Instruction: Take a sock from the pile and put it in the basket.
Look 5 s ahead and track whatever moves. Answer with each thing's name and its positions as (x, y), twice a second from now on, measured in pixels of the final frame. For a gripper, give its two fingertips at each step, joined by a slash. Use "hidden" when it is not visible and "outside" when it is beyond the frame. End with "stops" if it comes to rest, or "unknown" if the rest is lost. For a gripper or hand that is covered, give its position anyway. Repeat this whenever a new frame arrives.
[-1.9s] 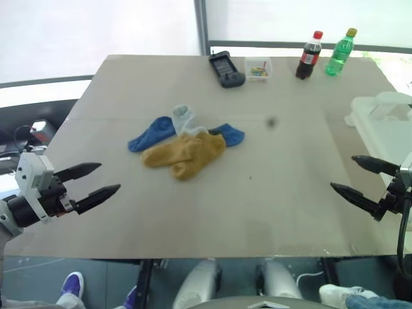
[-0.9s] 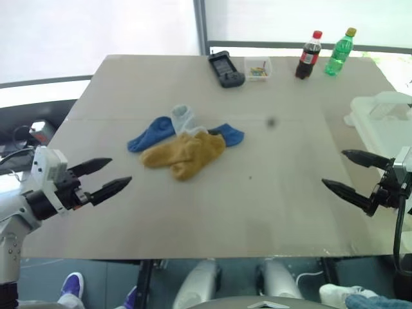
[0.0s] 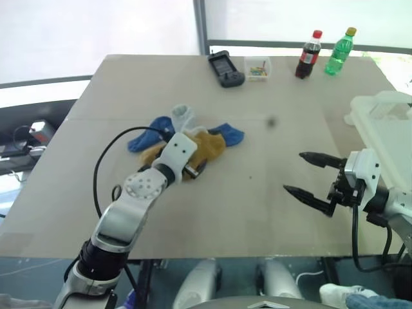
mustard yellow sock: (171, 152) (171, 152) (170, 153) (169, 154) (168, 154) (166, 154) (172, 156) (192, 168) (207, 171) (229, 174) (249, 182)
mustard yellow sock: (199, 156) (199, 156) (199, 159) (199, 161) (198, 160) (198, 161) (201, 164) (214, 173) (219, 175) (227, 176) (237, 178)
left gripper: (180, 144)/(207, 160) (178, 142)/(203, 154) (177, 147)/(195, 157) (178, 150)/(191, 158) (179, 148)/(191, 154) (183, 151)/(188, 154) (188, 157)/(191, 160) (206, 168)/(209, 171) (220, 171)/(224, 174) (232, 168)/(236, 173) (235, 165)/(242, 174)
right gripper: (299, 154)/(283, 186) (300, 156)/(283, 187) (301, 156)/(284, 187) (301, 156)/(284, 187) (300, 155)/(283, 186) (300, 154)/(282, 184) (300, 154)/(281, 184) (301, 156)/(282, 185) (302, 157)/(283, 186) (305, 161)/(285, 189) (308, 168)/(287, 195)

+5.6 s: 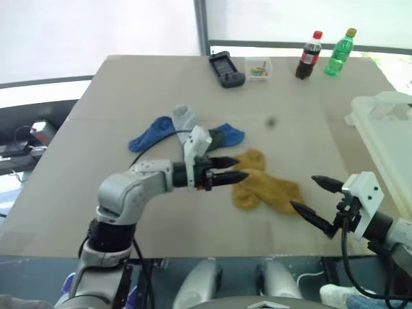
mustard yellow sock: (273, 192) (273, 192) (274, 193) (270, 214) (267, 212) (267, 212) (272, 206) (280, 196) (278, 186) (278, 192) (277, 198)
mustard yellow sock: (248, 179) (248, 179) (248, 179) (248, 179) (250, 176) (250, 175) (249, 172) (248, 166) (246, 160) stops
left gripper: (239, 161)/(249, 174) (245, 172)/(256, 182) (251, 176)/(254, 180) (243, 201)/(246, 204) (240, 193)/(242, 196) (241, 193)/(243, 196) (245, 192)/(247, 195) (251, 190)/(253, 193) (248, 182)/(252, 187) (245, 183)/(254, 193) (241, 183)/(255, 198)
right gripper: (311, 177)/(290, 201) (303, 179)/(282, 198) (296, 191)/(294, 193) (297, 197)/(292, 205) (290, 183)/(279, 197) (286, 203)/(280, 217) (289, 203)/(287, 212) (300, 193)/(298, 199) (301, 182)/(299, 190) (303, 183)/(298, 197) (305, 183)/(297, 205)

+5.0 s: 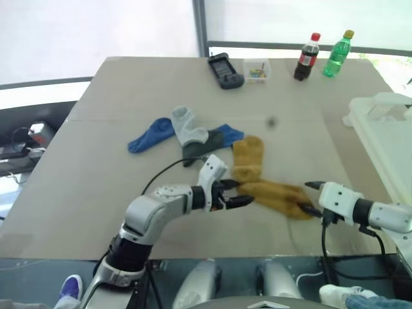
mustard yellow sock: (277, 198) (282, 200) (286, 203) (288, 204) (288, 204) (283, 203) stops
mustard yellow sock: (248, 161) (249, 162) (250, 163) (248, 162) (248, 161) (241, 161) (239, 160) (240, 159) (263, 154) (272, 159) (281, 164)
left gripper: (241, 183)/(255, 198) (244, 192)/(257, 205) (235, 190)/(247, 205) (210, 168)/(225, 186) (153, 163)/(167, 187) (163, 145)/(175, 172) (167, 147)/(180, 173) (167, 151)/(182, 176) (182, 152)/(197, 175) (214, 156)/(228, 175) (246, 159)/(260, 176)
right gripper: (305, 183)/(297, 205) (293, 187)/(289, 208) (300, 188)/(298, 210) (297, 170)/(288, 190) (280, 142)/(266, 157) (270, 136)/(255, 154) (255, 134)/(244, 144) (247, 134)/(245, 136) (277, 134)/(275, 137) (290, 142)/(287, 144) (303, 150)/(300, 152)

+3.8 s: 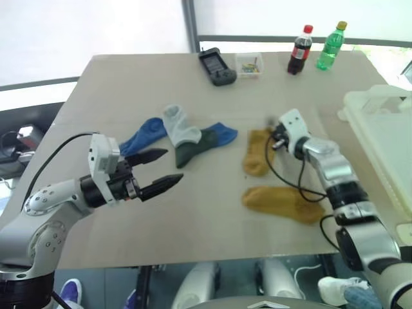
mustard yellow sock: (259, 152) (268, 157) (277, 162) (285, 165) (286, 165) (274, 164) (272, 171) (271, 174) (271, 173) (274, 166) (281, 185)
left gripper: (169, 151)/(184, 174) (201, 154)/(216, 175) (233, 158)/(247, 175) (258, 164)/(272, 177) (267, 173)/(269, 176) (243, 164)/(245, 166) (242, 163)/(245, 170) (239, 163)/(248, 176) (240, 166)/(250, 177) (247, 167)/(250, 169) (254, 177)/(257, 180)
right gripper: (272, 131)/(270, 134) (285, 139)/(282, 141) (298, 147)/(295, 149) (306, 152)/(303, 154) (304, 158)/(301, 160) (297, 162)/(294, 164) (294, 169)/(291, 174) (301, 169)/(291, 175) (303, 166)/(292, 171) (301, 156)/(297, 158) (309, 182)/(305, 183)

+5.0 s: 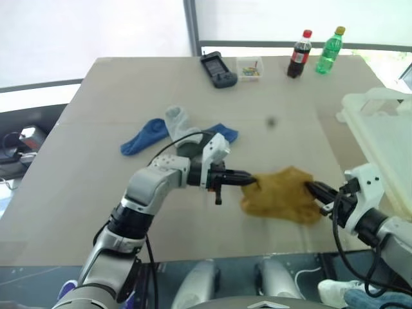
mustard yellow sock: (283, 205) (282, 206) (282, 207) (282, 208) (281, 207) (274, 192) (266, 175) (264, 168) (267, 169) (265, 168) (263, 164)
mustard yellow sock: (281, 185) (281, 193) (282, 200) (281, 205) (281, 204) (274, 190) (266, 172) (264, 166) (267, 167) (265, 166) (263, 162)
left gripper: (254, 177)/(257, 180) (252, 179)/(256, 189) (250, 180)/(255, 197) (245, 178)/(250, 200) (254, 189)/(260, 207) (247, 182)/(254, 196) (236, 172)/(243, 180) (234, 168)/(240, 173) (238, 168)/(242, 171) (239, 166)/(242, 168) (241, 159)/(244, 162)
right gripper: (309, 182)/(305, 183) (314, 189)/(305, 193) (320, 197)/(306, 203) (323, 200)/(306, 209) (313, 199)/(300, 206) (302, 186)/(293, 191) (291, 169)/(286, 173) (289, 161)/(285, 164) (294, 159)/(291, 161) (287, 162)/(284, 164) (277, 165)/(274, 167)

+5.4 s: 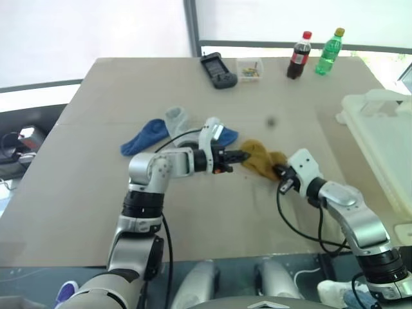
mustard yellow sock: (265, 161) (274, 163) (282, 165) (288, 168) (287, 169) (289, 169) (304, 165) (340, 154) (376, 144) (392, 137) (392, 140)
mustard yellow sock: (265, 159) (274, 161) (282, 164) (288, 167) (287, 168) (289, 168) (304, 164) (340, 154) (376, 144) (392, 137) (392, 140)
left gripper: (248, 153)/(250, 156) (270, 154)/(272, 156) (289, 153)/(291, 155) (300, 153)/(302, 156) (292, 153)/(294, 160) (254, 154)/(258, 176) (232, 152)/(238, 182) (233, 145)/(241, 175) (234, 139)/(245, 167) (236, 135)/(247, 163) (241, 124)/(252, 155)
right gripper: (276, 165)/(273, 167) (280, 165)/(277, 168) (289, 166)/(286, 169) (301, 165)/(294, 171) (304, 157)/(287, 173) (299, 158)/(285, 171) (310, 155)/(299, 166) (346, 148)/(338, 156) (382, 140)/(377, 146) (396, 134)/(393, 139) (401, 135)/(402, 142)

